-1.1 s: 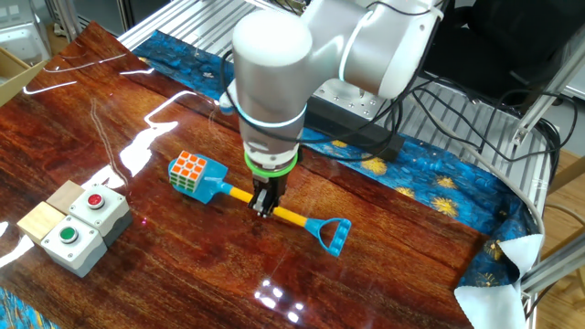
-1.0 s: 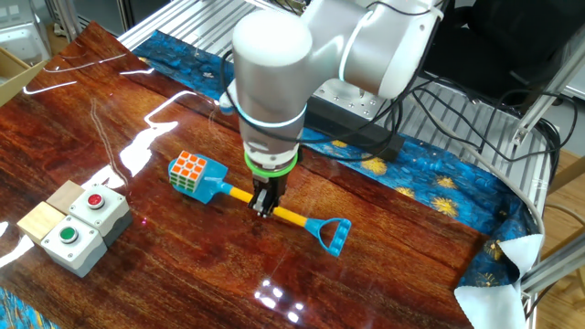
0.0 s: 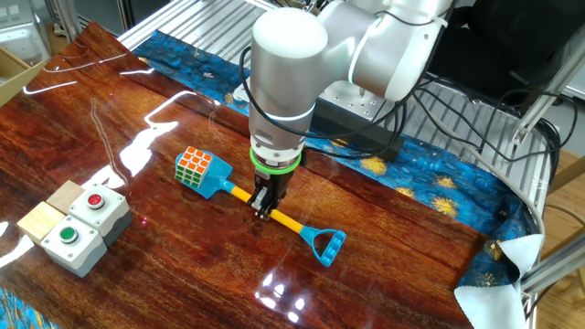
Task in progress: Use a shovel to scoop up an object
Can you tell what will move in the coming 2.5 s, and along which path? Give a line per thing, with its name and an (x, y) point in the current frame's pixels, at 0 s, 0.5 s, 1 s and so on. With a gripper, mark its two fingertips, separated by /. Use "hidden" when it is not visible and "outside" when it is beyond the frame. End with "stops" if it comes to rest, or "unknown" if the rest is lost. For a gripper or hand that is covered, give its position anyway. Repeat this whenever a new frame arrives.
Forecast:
gripper: (266, 217)/(270, 212) (265, 218)/(271, 210) (266, 221)/(274, 204) (271, 222)/(279, 183) (278, 220)/(270, 188) (268, 214)/(261, 205)

